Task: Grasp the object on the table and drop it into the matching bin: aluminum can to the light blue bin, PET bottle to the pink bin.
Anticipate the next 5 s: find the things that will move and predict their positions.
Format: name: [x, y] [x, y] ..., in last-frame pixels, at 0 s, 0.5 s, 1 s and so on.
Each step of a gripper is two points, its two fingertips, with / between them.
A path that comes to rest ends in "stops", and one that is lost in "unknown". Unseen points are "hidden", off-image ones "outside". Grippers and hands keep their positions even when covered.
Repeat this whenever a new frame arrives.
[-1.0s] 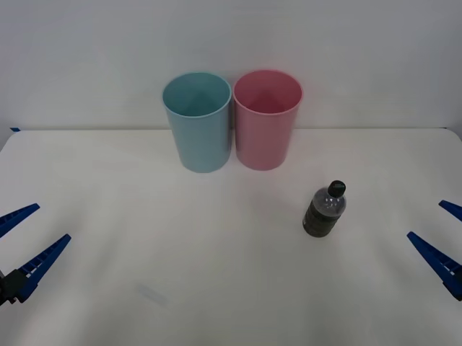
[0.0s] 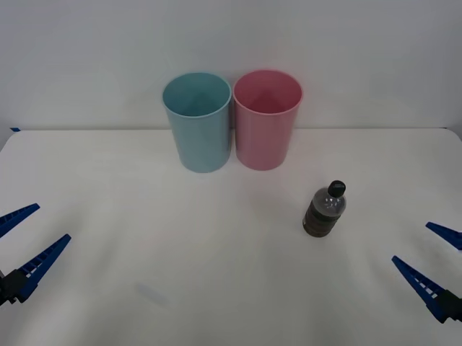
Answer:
dark PET bottle with black cap: [324, 210] [324, 210] [324, 210] [324, 210] [324, 210] [324, 210] [322, 211] [324, 209] [328, 195] [332, 167] [336, 120]
robot's right gripper: [400, 259]/[430, 228] [380, 261]/[412, 232] [354, 252]/[384, 226] [331, 240]/[360, 215] [313, 229]/[343, 206] [301, 220]/[332, 199] [308, 215]/[326, 202] [315, 210]/[320, 206] [317, 197]/[323, 193] [322, 171]/[328, 167] [323, 124]/[328, 121]

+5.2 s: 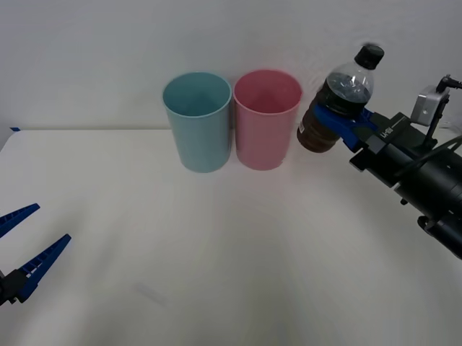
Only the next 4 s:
dark PET bottle with black cap: [337, 101] [317, 82] [297, 63] [278, 49] [269, 108] hidden hidden hidden hidden
robot's right gripper: [323, 104]/[329, 101] [300, 70]/[306, 66] [279, 54]/[285, 51] [268, 46]/[274, 43] [259, 51]/[281, 40] [264, 73]/[295, 55] [288, 110]/[319, 87] [322, 156]/[350, 126] [355, 199]/[387, 165]

